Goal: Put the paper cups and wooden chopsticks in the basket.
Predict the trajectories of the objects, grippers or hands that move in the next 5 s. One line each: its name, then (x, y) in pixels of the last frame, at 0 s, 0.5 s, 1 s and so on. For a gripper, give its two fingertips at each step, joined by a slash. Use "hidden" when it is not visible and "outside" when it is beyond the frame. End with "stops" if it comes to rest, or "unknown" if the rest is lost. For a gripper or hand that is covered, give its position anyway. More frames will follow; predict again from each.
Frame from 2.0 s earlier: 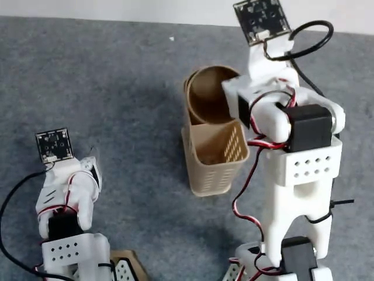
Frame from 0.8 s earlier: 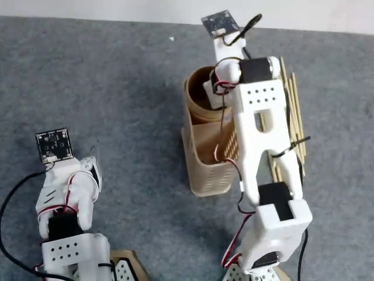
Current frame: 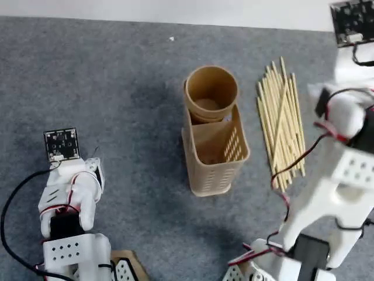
wooden chopstick: (280, 123) (280, 123) (274, 124) (273, 120) (272, 117) (273, 116) (274, 113) (275, 112) (276, 103) (275, 81) (275, 60)
right gripper: (313, 102)/(330, 105) (294, 130)/(310, 133) (280, 133)/(295, 136) (274, 131)/(289, 131) (273, 121)/(288, 121) (273, 113)/(288, 113) (268, 121)/(281, 120) (273, 122)/(279, 122) (274, 115)/(279, 114) (273, 95)/(278, 95) (272, 75)/(277, 75)

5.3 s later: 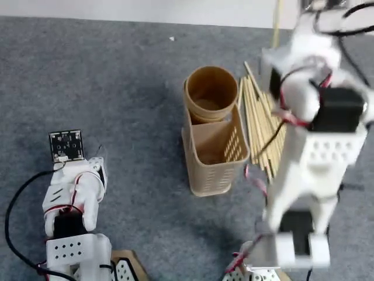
wooden chopstick: (275, 47) (247, 69) (234, 77) (222, 80) (203, 82) stops
wooden chopstick: hidden hidden (288, 96) (288, 96) (288, 96) (288, 96) (288, 96) (292, 95) (303, 85) (297, 60) (267, 55)
wooden chopstick: hidden hidden (283, 101) (283, 101) (283, 101) (283, 101) (285, 100) (293, 99) (306, 95) (298, 85) (269, 85)
wooden chopstick: hidden hidden (291, 120) (291, 120) (291, 120) (291, 120) (292, 120) (298, 118) (308, 110) hidden hidden
wooden chopstick: hidden hidden (289, 111) (289, 111) (289, 111) (289, 111) (290, 111) (295, 109) (304, 103) hidden hidden
right gripper: (272, 63)/(277, 63) (243, 84)/(250, 83) (233, 98)/(241, 97) (241, 102)/(259, 98) (276, 96)/(296, 96) (288, 101)/(307, 102) (291, 120)/(307, 121) (295, 121)/(305, 122) (303, 112)/(309, 113) (294, 77)/(300, 77) (263, 58)/(271, 58)

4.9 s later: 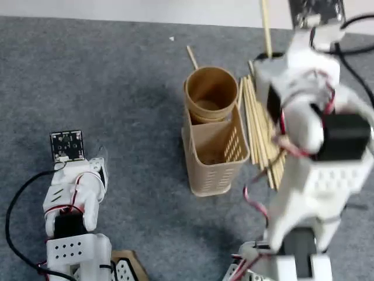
wooden chopstick: (269, 53) (258, 64) (247, 75) (234, 92) (220, 113) (206, 135) (200, 143) stops
wooden chopstick: (272, 82) (260, 95) (247, 109) (239, 123) (234, 138) (229, 152) (227, 158) stops
wooden chopstick: hidden hidden (297, 114) (297, 114) (297, 114) (297, 114) (296, 114) (295, 113) (299, 107) (285, 90) (271, 74)
wooden chopstick: hidden hidden (296, 120) (296, 120) (296, 120) (296, 120) (295, 120) (293, 119) (300, 114) (285, 100) (270, 85)
wooden chopstick: hidden hidden (293, 123) (293, 123) (293, 123) (293, 123) (293, 123) (292, 122) (300, 117) (281, 96) (262, 75)
right gripper: (266, 54)/(273, 54) (253, 76)/(261, 77) (241, 99)/(249, 100) (250, 112)/(260, 113) (274, 118)/(286, 121) (298, 125)/(312, 129) (286, 129)/(302, 131) (290, 129)/(298, 129) (297, 122)/(303, 122) (278, 92)/(287, 93) (259, 62)/(271, 63)

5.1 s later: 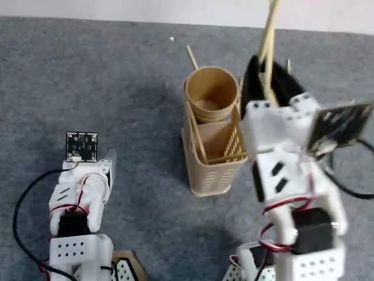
wooden chopstick: (227, 158) (227, 158) (225, 157) (216, 152) stops
wooden chopstick: (332, 132) (332, 132) (332, 132) (332, 132) (332, 132) (332, 132) hidden hidden hidden (327, 126) (352, 73)
wooden chopstick: (268, 70) (233, 76) (233, 83) (235, 110) stops
wooden chopstick: (266, 82) (231, 121) (224, 127) (219, 130) stops
wooden chopstick: (258, 70) (229, 205) (250, 215) stops
right gripper: (255, 56)/(268, 57) (227, 89)/(235, 87) (233, 89)/(244, 86) (264, 84)/(290, 82) (295, 91)/(321, 91) (298, 119)/(316, 123) (316, 123)/(333, 130) (323, 122)/(338, 130) (322, 130)/(334, 136) (324, 129)/(329, 131) (345, 89)/(349, 91)

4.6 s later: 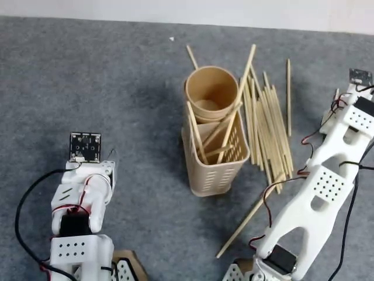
wooden chopstick: (327, 126) (347, 64) (315, 35) (266, 76) (251, 105) (236, 134) (230, 145) stops
wooden chopstick: (282, 128) (282, 128) (282, 128) (282, 128) (282, 128) (282, 128) (282, 128) (282, 128) (283, 127) (290, 112) (289, 74)
right gripper: (324, 129)/(328, 131) (342, 74)/(347, 75) (316, 23)/(324, 24) (266, 72)/(276, 72) (275, 83)/(293, 81) (284, 94)/(310, 90) (281, 116)/(305, 113) (275, 132)/(294, 130) (278, 133)/(288, 132) (288, 116)/(292, 116) (288, 57)/(294, 57)

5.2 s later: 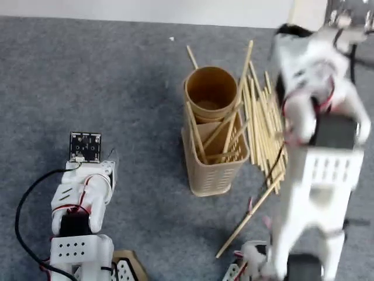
wooden chopstick: hidden (285, 96) (285, 96) (285, 96) (285, 96) (285, 96) (286, 97) (304, 77) (290, 77) (268, 82) (255, 85)
wooden chopstick: (286, 56) (247, 74) (236, 102) (232, 115) (228, 126) stops
right gripper: (286, 25)/(293, 25) (245, 61)/(252, 61) (239, 91)/(249, 91) (268, 107)/(282, 107) (285, 123)/(303, 123) (279, 130)/(295, 129) (285, 126)/(290, 126) (299, 104)/(305, 104) (282, 102)/(289, 102) (257, 105)/(266, 105) (242, 107)/(252, 107)

